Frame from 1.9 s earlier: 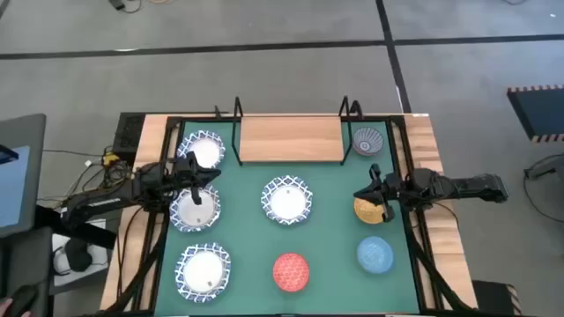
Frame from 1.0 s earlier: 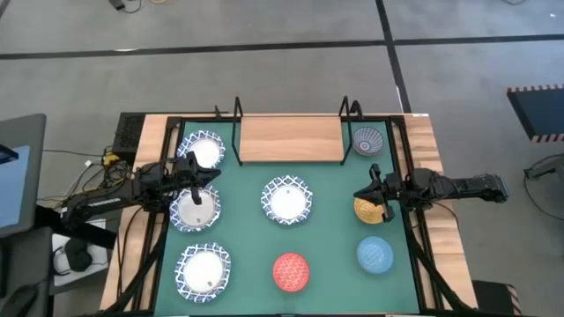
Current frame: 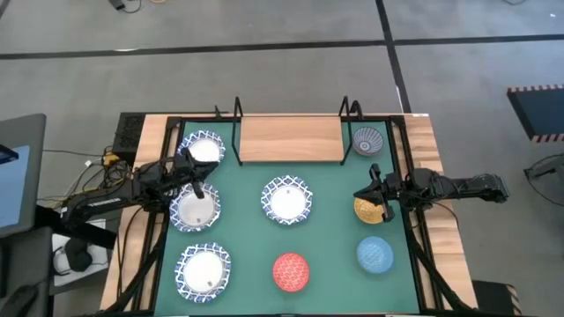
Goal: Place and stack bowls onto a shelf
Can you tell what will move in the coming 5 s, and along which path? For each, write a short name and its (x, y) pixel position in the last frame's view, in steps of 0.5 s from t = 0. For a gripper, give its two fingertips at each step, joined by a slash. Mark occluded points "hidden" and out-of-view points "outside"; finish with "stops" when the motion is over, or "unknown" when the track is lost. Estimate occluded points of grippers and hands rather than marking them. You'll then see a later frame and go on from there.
robot's left gripper: (218, 163)/(218, 163) (217, 160)/(217, 160) (217, 157)/(219, 160) (210, 148)/(212, 150) (211, 146)/(216, 151) (211, 148)/(218, 153) (207, 137)/(215, 143) (213, 148)/(221, 153) (197, 137)/(205, 141) (194, 134)/(202, 137) (189, 140)/(199, 144)
robot's right gripper: (354, 196)/(354, 195) (354, 186)/(354, 184) (363, 169)/(362, 168) (362, 153)/(363, 152) (359, 156)/(360, 154) (358, 163)/(360, 159) (360, 154)/(363, 150) (346, 157)/(348, 152) (336, 151)/(341, 148) (334, 157)/(338, 153) (335, 156)/(339, 153)

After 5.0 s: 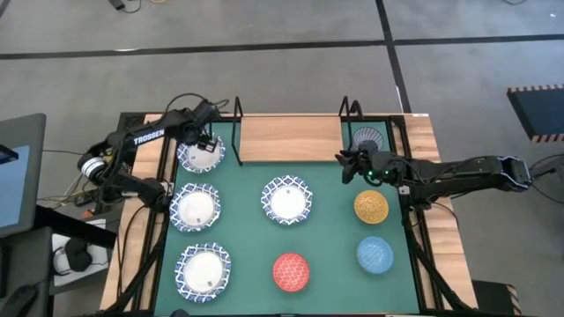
blue-rimmed white plate: (201, 152) (198, 153) (195, 146) (194, 143) (193, 140) (192, 137) (197, 136) (207, 138) (229, 143) (250, 151) (259, 158)
robot's left gripper: (189, 140)/(199, 144) (174, 165)/(184, 169) (181, 164)/(191, 167) (192, 156)/(201, 161) (193, 157)/(201, 163) (197, 159)/(198, 160) (194, 164)/(194, 164) (199, 162)/(199, 162) (211, 157)/(211, 157) (227, 156)/(227, 156) (235, 163)/(235, 163)
robot's right gripper: (335, 156)/(339, 153) (335, 158)/(340, 154) (334, 158)/(339, 154) (334, 158)/(338, 154) (334, 158)/(338, 154) (334, 160)/(338, 156) (333, 161)/(337, 157) (329, 162)/(332, 158) (321, 160)/(323, 154) (300, 155)/(305, 147) (290, 154)/(298, 146)

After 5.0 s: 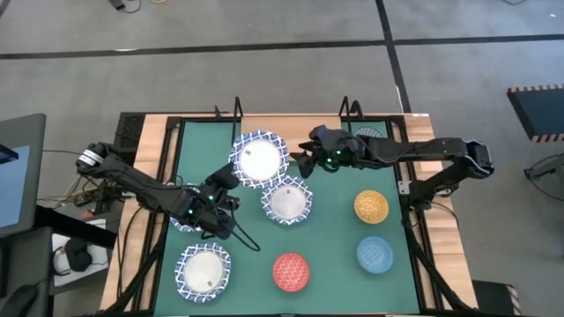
blue-rimmed white plate: (259, 158) (259, 160) (263, 162) (263, 160) (271, 158) (273, 161) (274, 162) (266, 135) (269, 122) (270, 132) (269, 140)
robot's left gripper: (235, 163)/(235, 163) (235, 165)/(235, 165) (242, 167)/(242, 167) (242, 162)/(242, 162) (237, 154)/(242, 162) (248, 156)/(252, 165) (249, 147)/(251, 152) (246, 123)/(246, 123) (252, 116)/(252, 116) (257, 122)/(257, 122) (250, 115)/(254, 121)
robot's right gripper: (290, 154)/(298, 146) (284, 157)/(289, 151) (285, 158)/(286, 156) (288, 157)/(288, 157) (296, 152)/(296, 152) (298, 155)/(298, 155) (297, 156)/(297, 156) (298, 154)/(306, 145) (307, 160)/(319, 149) stops

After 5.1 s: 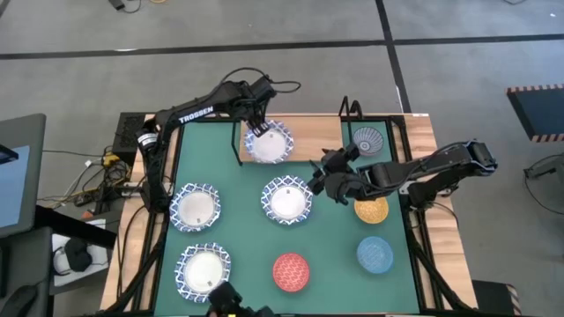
blue-rimmed white plate: (286, 200) (286, 200) (286, 200) (286, 200) (286, 200) (286, 200) (286, 200) (291, 203) (280, 203) (273, 197) (272, 191)
robot's left gripper: (248, 110)/(254, 118) (247, 116)/(253, 126) (239, 154)/(246, 164) (225, 167)/(231, 176) (221, 172)/(227, 182) (227, 180)/(232, 189) (232, 182)/(237, 191) (238, 179)/(243, 188) (250, 180)/(253, 188) (254, 179)/(257, 191) (257, 181)/(257, 184)
robot's right gripper: (310, 161)/(322, 150) (313, 164)/(324, 153) (309, 177)/(319, 164) (294, 178)/(304, 166) (275, 185)/(283, 173) (294, 198)/(303, 187) (307, 190)/(317, 181) (304, 192)/(308, 188) (294, 189)/(294, 188) (286, 185)/(286, 184) (286, 184)/(286, 183)

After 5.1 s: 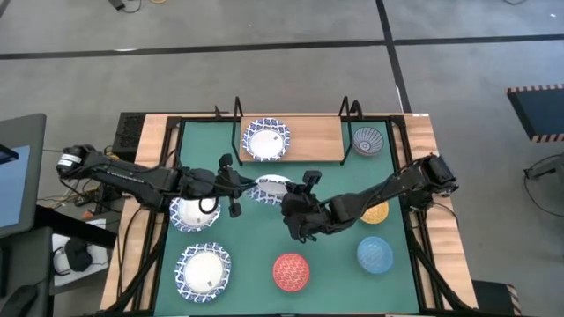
blue-rimmed white plate: (271, 190) (268, 171) (266, 126) (269, 136) (268, 131) (266, 127) stops
robot's left gripper: (257, 182)/(257, 182) (253, 155)/(253, 155) (246, 111)/(246, 111) (262, 117)/(262, 117) (264, 114)/(264, 114) (255, 103)/(258, 107) (245, 101)/(251, 110) (235, 140)/(239, 149) (215, 177)/(220, 185) (216, 185)/(220, 193) (206, 197)/(210, 205)
robot's right gripper: (286, 184)/(286, 183) (283, 190)/(290, 180) (284, 189)/(293, 177) (288, 187)/(296, 175) (294, 180)/(304, 168) (295, 179)/(304, 167) (294, 181)/(303, 169) (297, 185)/(305, 174) (265, 202)/(273, 192) (232, 206)/(239, 198) (221, 211)/(227, 203)

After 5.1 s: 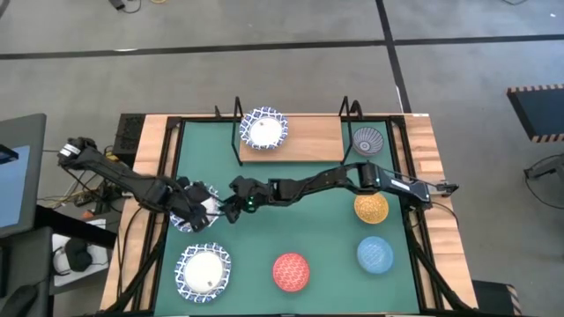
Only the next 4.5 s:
blue-rimmed white plate: (195, 207) (196, 208) (197, 209) (200, 208) (202, 207) (205, 204) (207, 201) (208, 204) (219, 196) (237, 199)
robot's left gripper: (202, 202)/(206, 210) (213, 209)/(217, 217) (218, 210)/(221, 218) (215, 204)/(218, 212) (219, 208)/(221, 220) (214, 215)/(216, 228) (216, 220)/(216, 221) (219, 220)/(219, 220) (212, 208)/(213, 212) (207, 190)/(212, 201)
robot's right gripper: (220, 210)/(226, 203) (221, 210)/(228, 203) (222, 209)/(229, 202) (222, 211)/(229, 204) (223, 209)/(230, 202) (224, 209)/(231, 202) (223, 209)/(230, 203) (227, 202)/(230, 200) (238, 191)/(238, 191) (253, 185)/(253, 184)

